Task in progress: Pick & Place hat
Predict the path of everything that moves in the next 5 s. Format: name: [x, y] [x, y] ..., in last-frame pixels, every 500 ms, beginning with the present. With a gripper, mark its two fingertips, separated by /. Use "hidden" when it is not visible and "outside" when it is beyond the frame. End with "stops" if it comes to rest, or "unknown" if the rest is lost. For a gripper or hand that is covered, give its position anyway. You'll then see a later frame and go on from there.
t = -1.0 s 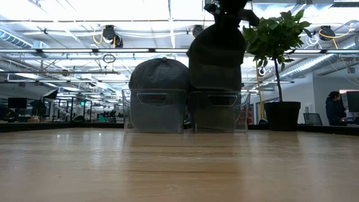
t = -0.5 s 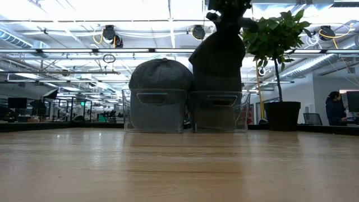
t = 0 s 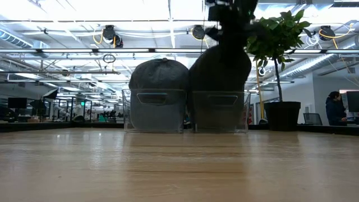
dark green cap: [220, 81] [219, 92] stops
left gripper: outside outside outside outside outside outside outside [84, 32]/[82, 27] [86, 41]/[85, 36] [89, 49]/[88, 45] [90, 57]/[91, 53]
right gripper: [225, 55]/[229, 55] [219, 63]/[229, 63] [210, 40]/[245, 37] outside outside outside outside [280, 29]/[281, 25] [277, 43]/[278, 39] [274, 56]/[275, 53] [271, 67]/[272, 64]

